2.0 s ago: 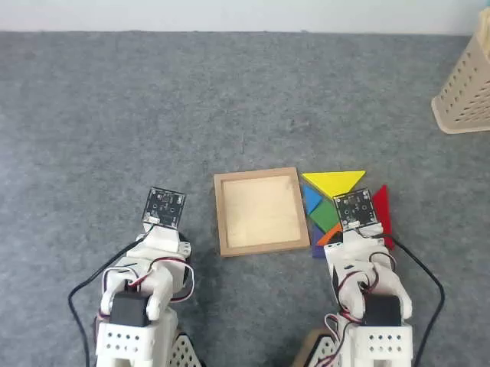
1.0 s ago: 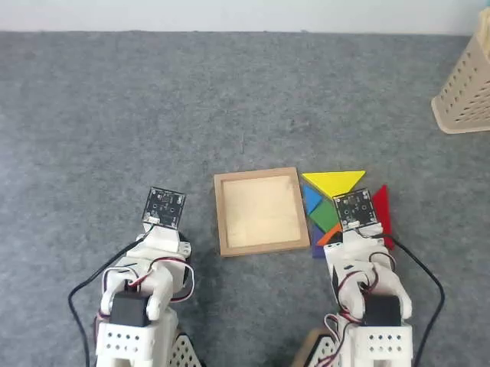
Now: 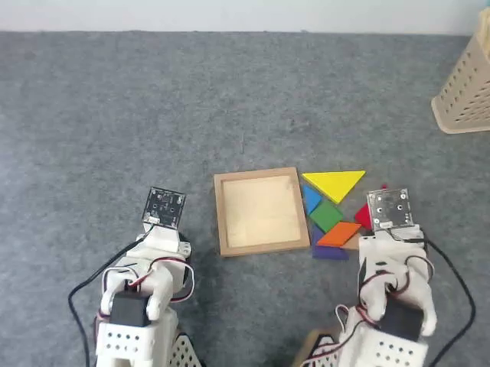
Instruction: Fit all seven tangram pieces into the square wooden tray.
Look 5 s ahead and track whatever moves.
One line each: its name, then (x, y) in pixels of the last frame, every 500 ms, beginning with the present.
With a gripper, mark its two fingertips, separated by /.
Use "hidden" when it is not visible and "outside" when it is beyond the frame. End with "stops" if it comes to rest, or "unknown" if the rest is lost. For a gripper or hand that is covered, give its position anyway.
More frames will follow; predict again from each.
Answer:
red large triangle: (377, 216) hidden (377, 216) (377, 216) (378, 215) (379, 208) (379, 202) (332, 194) hidden hidden (252, 196)
right gripper: (377, 248)/(383, 247) (372, 208)/(384, 205) (352, 226)/(381, 210) (355, 221)/(384, 211) (358, 219)/(388, 211) (362, 211)/(389, 204) (365, 204)/(390, 198) (317, 199)/(341, 192) (261, 200)/(279, 183) (256, 208)/(263, 184) (256, 205)/(262, 179)

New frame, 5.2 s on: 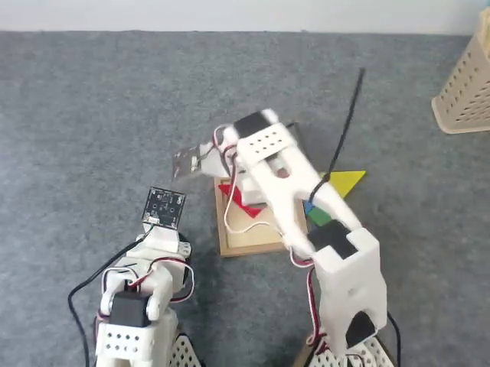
red large triangle: (252, 196) (252, 196) (252, 196) (256, 193) (260, 190) stops
right gripper: (256, 204)/(262, 177) (269, 170)/(286, 150) (268, 187)/(288, 171) (267, 200)/(287, 186) (275, 191)/(295, 178) (298, 174)/(319, 166) (329, 162)/(353, 173) (325, 172)/(351, 185) (341, 162)/(365, 173) (339, 159)/(367, 165) (326, 171)/(358, 179)

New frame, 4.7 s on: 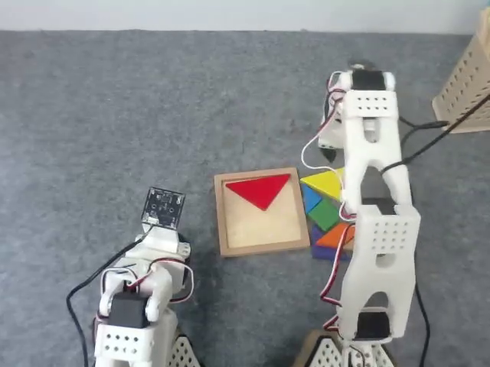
yellow large triangle: (334, 181) (334, 181) (336, 181) (345, 179) (365, 179) (369, 179) (369, 179) (365, 179) (358, 180) (351, 181) (350, 181)
right gripper: (332, 162)/(361, 167) (323, 177)/(355, 187) (324, 182)/(355, 191) (333, 180)/(364, 191) (352, 178)/(381, 192) (361, 165)/(389, 181) (361, 165)/(388, 182) (354, 167)/(381, 180) (345, 163)/(373, 167) (336, 159)/(365, 155) (334, 167)/(364, 162)

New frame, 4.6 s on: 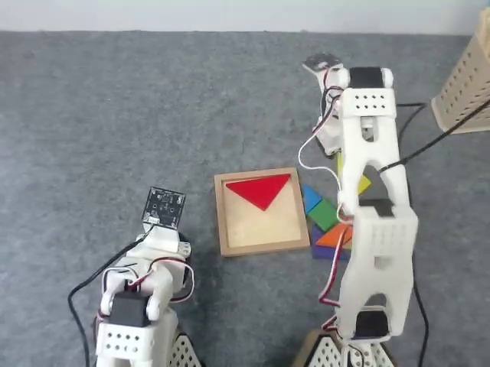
right gripper: (334, 158)/(363, 152) (334, 170)/(364, 164) (334, 181)/(365, 176) (335, 193)/(366, 188) (335, 194)/(365, 189) (338, 190)/(367, 185) (331, 187)/(361, 180) (331, 194)/(362, 189) (333, 194)/(362, 190) (338, 191)/(362, 186) (339, 187)/(358, 183)

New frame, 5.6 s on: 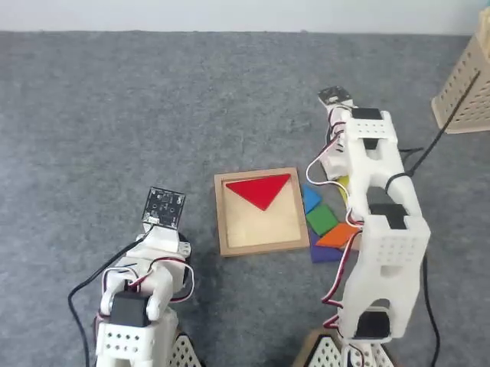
yellow large triangle: (348, 183) (318, 185) (258, 197) (236, 213) stops
orange parallelogram: (338, 236) (338, 236) (338, 236) (338, 236) (338, 236) (338, 236) (338, 236) (338, 236) (342, 222) (348, 199) (349, 194)
green square: (322, 219) (322, 219) (322, 219) (322, 219) (322, 219) (322, 219) (322, 219) (322, 219) (320, 212) (317, 199) (316, 196)
blue small triangle: (311, 199) (311, 199) hidden (311, 199) (311, 199) hidden hidden (311, 199) (312, 191) (314, 179) (314, 177)
right gripper: (341, 182)/(352, 180) (313, 179)/(324, 178) (254, 191)/(264, 188) (231, 208)/(241, 205) (227, 209)/(242, 206) (231, 199)/(250, 195) (274, 201)/(291, 196) (319, 228)/(336, 221) (340, 235)/(358, 227) (354, 223)/(372, 214) (356, 206)/(374, 197)

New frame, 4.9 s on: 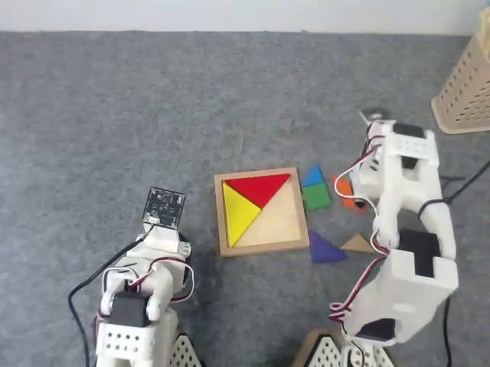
orange parallelogram: (349, 194) (349, 194) (350, 194) hidden hidden (363, 197) (372, 197) (372, 197) (367, 197) (340, 194) (300, 207)
green square: (316, 196) (316, 196) (316, 195) (317, 194) (324, 191) (333, 187) (333, 187) (333, 187) (333, 187) (333, 187) hidden
right gripper: (361, 206)/(379, 198) (338, 204)/(356, 195) (329, 201)/(347, 191) (326, 198)/(345, 189) (339, 193)/(357, 185) (359, 187)/(377, 181) (370, 191)/(390, 186) (359, 196)/(382, 190) (357, 195)/(376, 190) (332, 187)/(351, 184) (290, 203)/(309, 197)

